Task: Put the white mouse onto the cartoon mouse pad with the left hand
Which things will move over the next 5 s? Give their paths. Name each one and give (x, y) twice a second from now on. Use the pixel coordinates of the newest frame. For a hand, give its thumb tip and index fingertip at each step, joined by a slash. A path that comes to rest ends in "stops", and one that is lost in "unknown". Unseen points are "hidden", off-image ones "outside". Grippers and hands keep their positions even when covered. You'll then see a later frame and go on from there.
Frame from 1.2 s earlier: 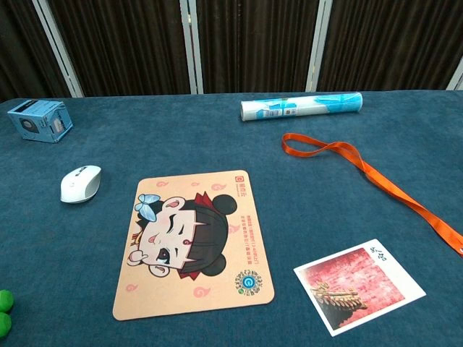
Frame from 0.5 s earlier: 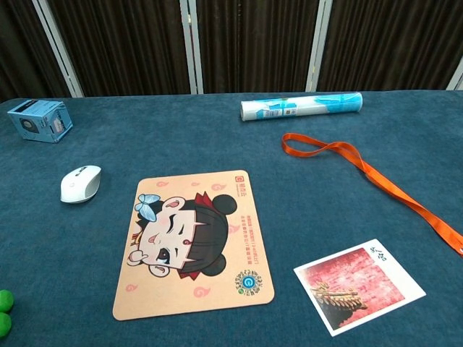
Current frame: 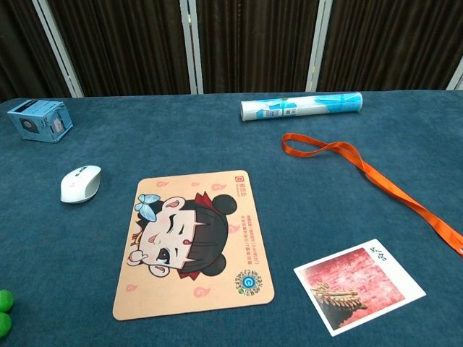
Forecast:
white computer mouse: (80, 184) (80, 184) (80, 184) (80, 184) (80, 184) (79, 185) (79, 185) (83, 180) (120, 178) (173, 202) (196, 222)
silver five-fingered robot hand: outside (0, 123)/(14, 84) (1, 162)/(47, 125) (23, 179)/(86, 140) (43, 185)/(101, 153) (53, 191)/(105, 169) (58, 194)/(104, 176) (61, 189)/(104, 174) (99, 187)/(141, 173) (152, 211)/(194, 199) (173, 229)/(218, 220)

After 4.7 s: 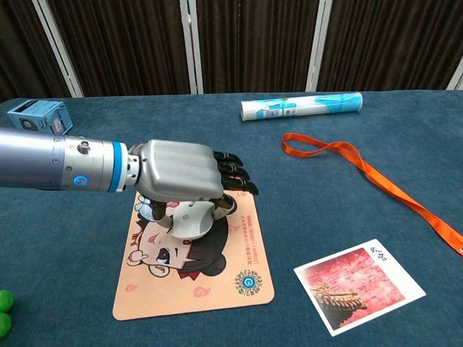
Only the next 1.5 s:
white computer mouse: (193, 218) (198, 225) (203, 225) (203, 225)
silver five-fingered robot hand: (171, 226)/(214, 216) (174, 232)/(221, 223) (168, 213)/(248, 178) (128, 168)/(203, 111)

